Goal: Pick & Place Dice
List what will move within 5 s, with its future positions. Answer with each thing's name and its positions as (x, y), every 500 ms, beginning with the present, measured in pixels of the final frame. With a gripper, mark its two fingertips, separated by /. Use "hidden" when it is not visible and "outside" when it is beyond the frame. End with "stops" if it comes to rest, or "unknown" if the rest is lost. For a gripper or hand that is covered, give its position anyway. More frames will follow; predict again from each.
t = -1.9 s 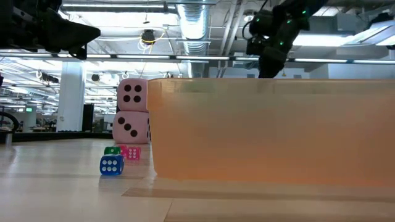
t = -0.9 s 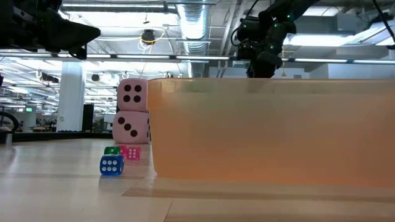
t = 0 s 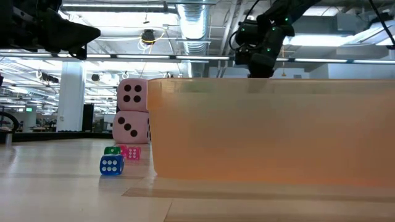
robot's left gripper: (100, 33)/(100, 33) (102, 42)/(102, 42) stops
robot's right gripper: (248, 97)/(248, 100) (251, 101)/(251, 104) (249, 106)/(249, 109) (252, 114)/(252, 116) (249, 110)/(248, 113) (250, 111)/(248, 113) (253, 111)/(251, 113) (256, 94)/(254, 99) (251, 93)/(251, 98) (250, 105)/(251, 108) (253, 115)/(253, 117)

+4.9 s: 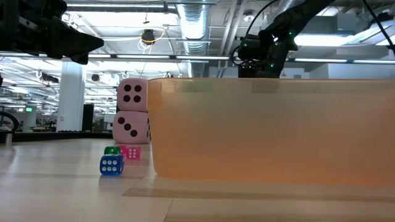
robot's right gripper: (254, 115)/(253, 117) (248, 111)/(248, 112) (252, 107)/(252, 110) (243, 105)/(255, 111) (243, 107)/(255, 109) (243, 107)/(256, 110) (250, 121)/(264, 122) (250, 122)/(262, 122) (250, 111)/(259, 112) (250, 84)/(256, 88) (253, 69)/(254, 76)

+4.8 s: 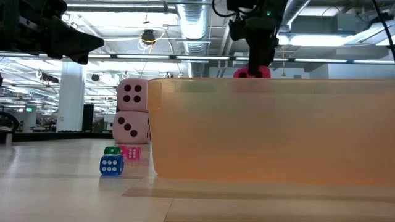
large red die: (252, 87) (253, 73) (255, 62) (259, 55) (265, 44) (275, 62) (290, 103) (302, 104) (298, 103) (299, 120) (302, 125)
robot's left gripper: (104, 43)/(104, 43) (104, 43)/(104, 43) (104, 43)/(104, 43) (104, 43)/(104, 43) (104, 43)/(104, 43) (104, 44)/(104, 44) (105, 50)/(105, 50) (105, 54)/(105, 54) stops
robot's right gripper: (251, 74)/(254, 80) (256, 59)/(252, 69) (255, 46)/(248, 61) (259, 40)/(253, 59) (266, 20)/(260, 48) (282, 46)/(268, 69) (290, 79)/(272, 95) (304, 79)/(279, 95) (303, 78)/(277, 94) (305, 77)/(276, 95) (309, 67)/(277, 85)

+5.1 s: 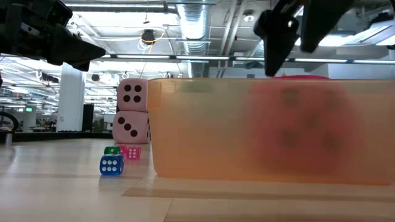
robot's right gripper: (306, 56)/(272, 77) outside/(264, 26) outside outside/(250, 3) (237, 15)/(233, 19) (228, 26)/(229, 29) (233, 32)/(231, 34) (217, 22)/(224, 27) (206, 51)/(218, 53) (208, 58)/(223, 59) (207, 56)/(221, 58)

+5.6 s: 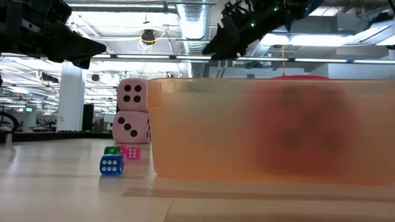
robot's right gripper: (202, 52)/(210, 59) (206, 59)/(214, 65) (207, 53)/(213, 58) (192, 66)/(198, 71) (192, 71)/(195, 78) (195, 74)/(198, 81) (197, 75)/(200, 82) (198, 76)/(201, 84) (193, 85)/(195, 93) (199, 82)/(202, 89) (199, 80)/(201, 89)

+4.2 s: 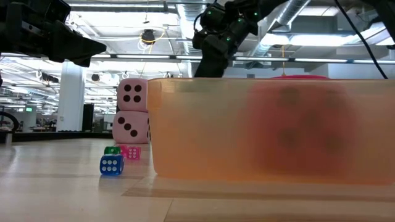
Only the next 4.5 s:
large green die: hidden hidden hidden hidden (210, 51) (214, 72) (217, 126) stops
robot's right gripper: (196, 82)/(199, 90) (198, 82)/(201, 89) (201, 79)/(201, 89) (208, 51)/(205, 68) (214, 23)/(205, 50) (216, 29)/(204, 63) (220, 17)/(205, 58) (228, 33)/(217, 62) (230, 42)/(221, 61) (233, 59)/(227, 73)

